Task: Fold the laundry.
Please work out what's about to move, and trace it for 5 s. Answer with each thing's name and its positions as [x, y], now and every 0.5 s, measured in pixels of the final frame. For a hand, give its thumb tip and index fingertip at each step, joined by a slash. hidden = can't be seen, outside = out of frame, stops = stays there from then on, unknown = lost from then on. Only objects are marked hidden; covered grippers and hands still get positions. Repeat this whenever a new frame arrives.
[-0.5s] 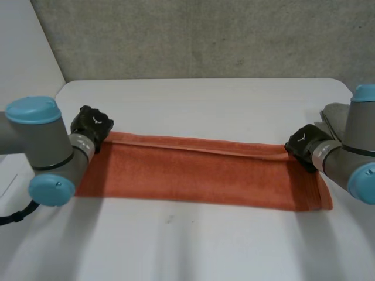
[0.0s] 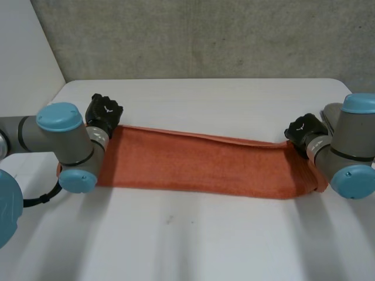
orange towel: [193, 163] [189, 140] [184, 117] [178, 132] [177, 141] [177, 148] [182, 153] [193, 166] [193, 154] stops
left robot hand: [113, 126]/[118, 120] [103, 119]/[107, 111] [92, 112]/[96, 103] [91, 138]/[94, 128] [82, 166]/[86, 154] [72, 185]/[77, 172] [61, 188]/[67, 177] [84, 153]/[91, 145] [112, 118]/[121, 99] [104, 150]/[116, 107] [107, 161]/[118, 115]
right robot hand: [294, 146]/[288, 139] [287, 133]/[280, 124] [281, 120]/[273, 109] [276, 143]/[268, 132] [290, 162]/[282, 151] [302, 176]/[293, 164] [310, 180]/[299, 169] [312, 158]/[304, 149] [299, 127]/[291, 111] [318, 183]/[303, 138] [317, 174]/[309, 150]

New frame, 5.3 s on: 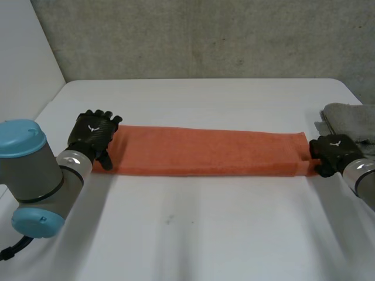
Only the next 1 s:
orange towel: [196, 152] [211, 157] [179, 157]
left robot hand: [109, 167]/[120, 119] [103, 164]/[112, 115] [84, 151]/[88, 100]
right robot hand: [316, 169]/[313, 157] [321, 124]/[313, 111] [174, 144]/[164, 130]

